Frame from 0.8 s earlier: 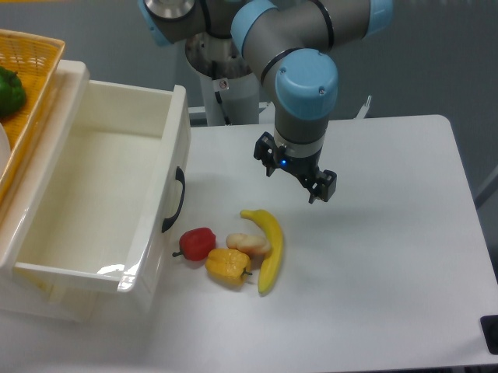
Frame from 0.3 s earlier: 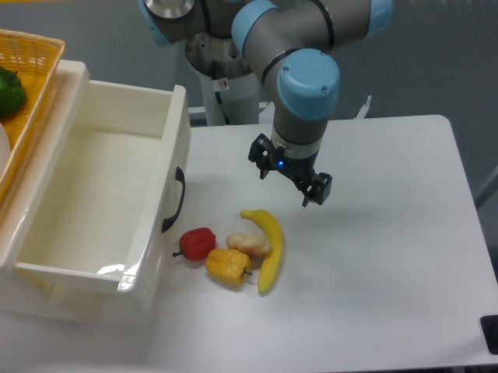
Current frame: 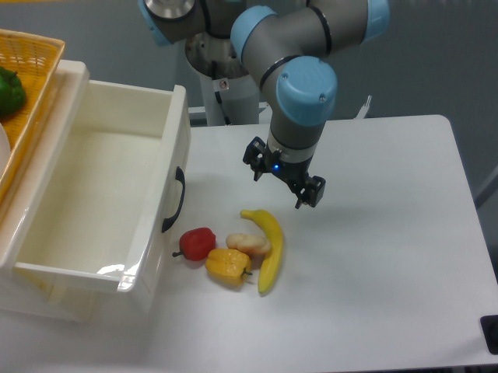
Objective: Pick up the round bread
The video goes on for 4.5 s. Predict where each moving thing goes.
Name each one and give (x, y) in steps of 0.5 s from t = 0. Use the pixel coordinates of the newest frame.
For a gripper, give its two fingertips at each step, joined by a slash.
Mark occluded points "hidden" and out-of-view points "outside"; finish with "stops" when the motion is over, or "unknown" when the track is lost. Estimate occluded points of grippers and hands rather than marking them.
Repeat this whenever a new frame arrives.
round beige bread: (248, 244) (248, 244) (248, 244) (248, 244) (248, 244) (248, 244) (248, 245) (249, 243) (250, 223) (251, 205)
gripper: (297, 204)/(259, 179) (296, 212)/(257, 191) (286, 236)/(252, 210) (282, 247)/(258, 212) (271, 259)/(252, 224) (262, 260)/(243, 224) (256, 256)/(244, 234) (255, 250)/(249, 241) (255, 232)/(249, 223) (260, 191)/(253, 181)

